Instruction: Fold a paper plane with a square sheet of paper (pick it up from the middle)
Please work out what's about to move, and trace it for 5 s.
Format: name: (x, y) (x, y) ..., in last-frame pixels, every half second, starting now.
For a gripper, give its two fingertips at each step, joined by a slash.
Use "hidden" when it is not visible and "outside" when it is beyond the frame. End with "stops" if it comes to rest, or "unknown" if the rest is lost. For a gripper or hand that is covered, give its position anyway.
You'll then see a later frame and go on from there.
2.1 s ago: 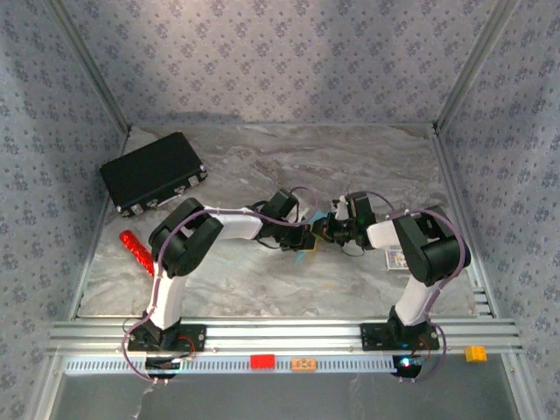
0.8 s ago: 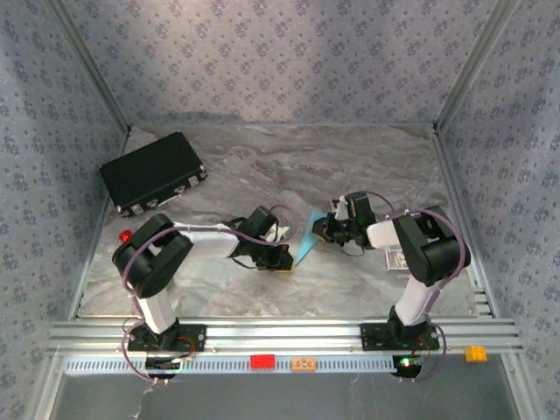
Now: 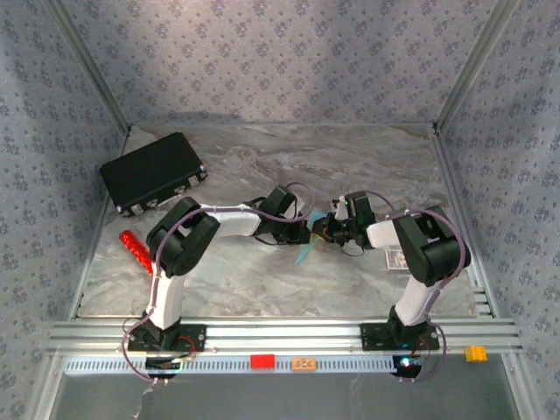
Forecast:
robot's left gripper: (310, 242)/(310, 242) (308, 243)/(308, 243) (308, 244)/(308, 244) (308, 244)/(308, 244) (308, 244)/(308, 244) (308, 244)/(308, 244) (308, 243)/(308, 243) (320, 236)/(320, 236) (315, 244)/(315, 244) (303, 257)/(304, 257) (290, 260)/(292, 260)
robot's right gripper: (311, 230)/(312, 231) (314, 227)/(315, 228) (313, 229)/(314, 230) (326, 220)/(327, 221) (339, 212)/(340, 213) (320, 214)/(321, 215) (321, 223)/(322, 223) stops

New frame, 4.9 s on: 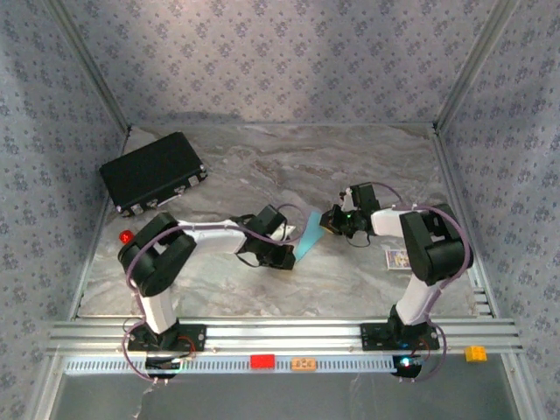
light blue folded paper plane: (315, 231) (314, 232) (314, 232) (315, 232) (315, 231) (316, 231) (313, 225) (299, 219) (287, 225) (284, 228) (284, 228)
robot's left gripper: (292, 267)/(292, 267) (295, 237)/(299, 236) (298, 241)/(302, 240) (298, 242)/(302, 242) (300, 245)/(304, 244) (305, 249)/(308, 249) (306, 247)/(307, 247) (294, 236)/(294, 236) (284, 242)/(284, 242) (280, 246)/(281, 246) (280, 246)/(282, 246)
robot's right gripper: (320, 223)/(321, 224) (325, 233)/(329, 236) (318, 239)/(322, 241) (316, 245)/(320, 247) (313, 247)/(318, 249) (313, 247)/(317, 249) (318, 245)/(322, 247) (326, 240)/(331, 242) stops

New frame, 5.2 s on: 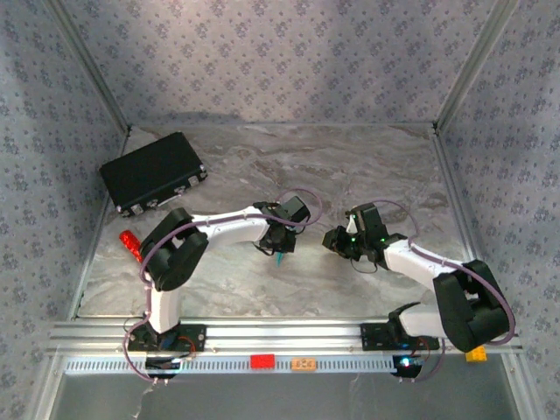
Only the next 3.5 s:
robot's left gripper: (279, 246)/(282, 247) (279, 246)/(283, 247) (276, 245)/(285, 245) (277, 245)/(286, 244) (275, 241)/(285, 241) (237, 208)/(261, 207) (145, 217)/(176, 209) (150, 207)/(180, 201)
robot's right gripper: (323, 242)/(328, 245) (323, 242)/(327, 245) (323, 242)/(327, 245) (324, 241)/(329, 243) (326, 241)/(331, 244) (356, 198)/(378, 203) (379, 212)/(402, 214) (374, 202)/(404, 203)

